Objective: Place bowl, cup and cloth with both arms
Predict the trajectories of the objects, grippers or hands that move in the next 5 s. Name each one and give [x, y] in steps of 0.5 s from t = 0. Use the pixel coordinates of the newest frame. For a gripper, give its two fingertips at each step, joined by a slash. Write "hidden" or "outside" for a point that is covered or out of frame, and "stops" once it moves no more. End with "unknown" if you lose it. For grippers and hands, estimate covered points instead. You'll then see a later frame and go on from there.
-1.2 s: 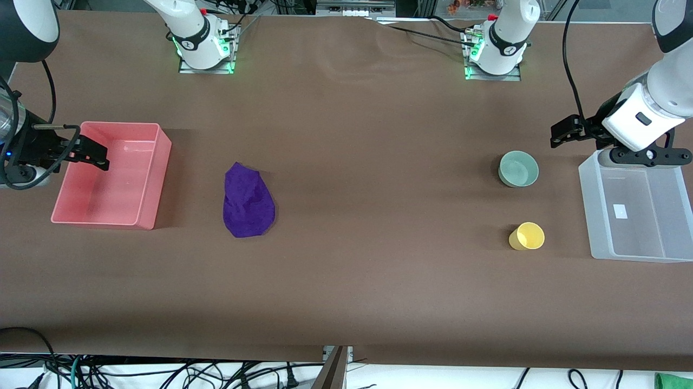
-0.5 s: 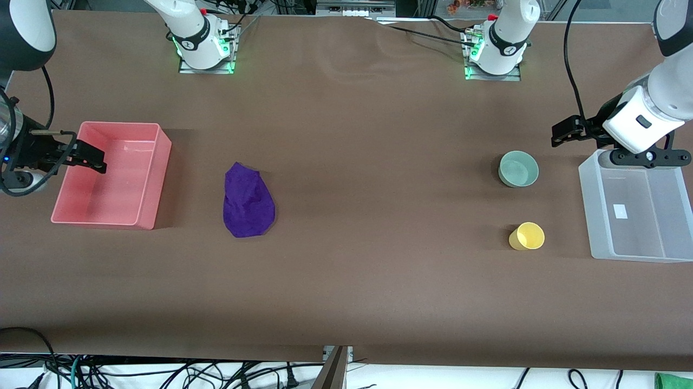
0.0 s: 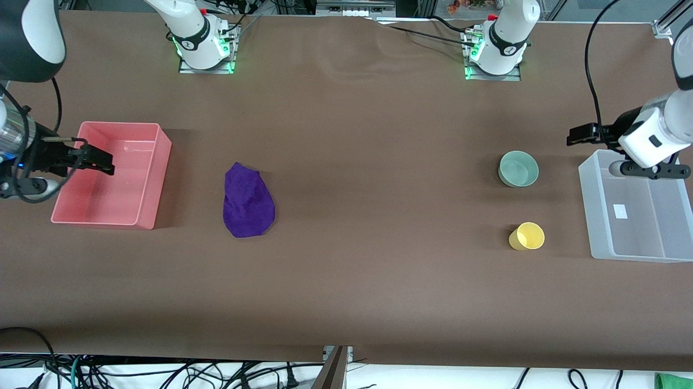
purple cloth: [249, 201] [249, 201] [249, 201] [249, 201] [248, 203] [223, 198] [142, 172] [105, 153] [115, 155] [123, 158] [123, 158]
green bowl: [519, 169] [519, 169] [519, 169] [519, 169] [527, 172] [622, 170] [650, 184] [634, 195] [628, 198] hidden hidden
robot's left gripper: [569, 142]/[606, 145] [547, 164]/[577, 172] [526, 169]/[549, 180] [524, 176]/[533, 181] [537, 181]/[537, 182] [637, 181]/[638, 181] [675, 196]/[675, 197] [645, 207]/[649, 210] [659, 206]/[687, 221] [563, 224]/[591, 233] [530, 238]/[547, 242]
robot's right gripper: [69, 172]/[112, 171] [127, 185]/[164, 185] [205, 195]/[235, 196] [227, 195]/[254, 194] [238, 195]/[249, 195] [220, 195]/[222, 195] [127, 168]/[130, 167] [82, 144]/[85, 144] [92, 143]/[100, 142] [61, 152]/[93, 148] [82, 160]/[122, 150]

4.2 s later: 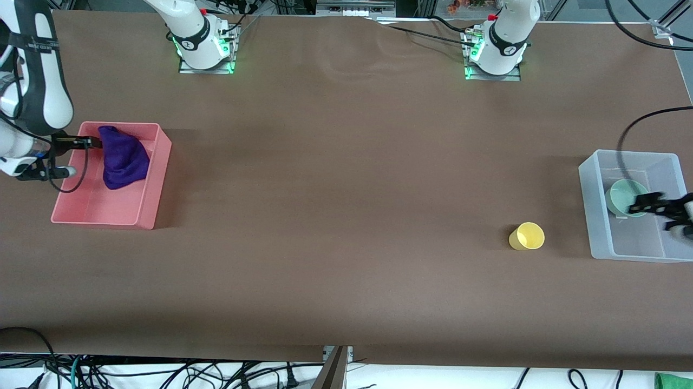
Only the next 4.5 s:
yellow cup: [527, 237] [530, 238] [532, 239] [560, 229] [632, 200] [646, 190] [636, 190] stops
robot's left gripper: [628, 210]/[662, 225] [547, 235]/[573, 242] [533, 240]/[545, 243] [559, 236]/[560, 236] [656, 205]/[657, 205] [661, 193]/[663, 194] [668, 199]/[692, 210] [652, 187]/[690, 199] [620, 149]/[665, 153] [580, 136]/[621, 136]
robot's right gripper: [84, 146]/[99, 145] [64, 155]/[100, 147] [79, 162]/[121, 152] [35, 164]/[82, 156] [29, 157]/[76, 152] [33, 157]/[79, 153] stops

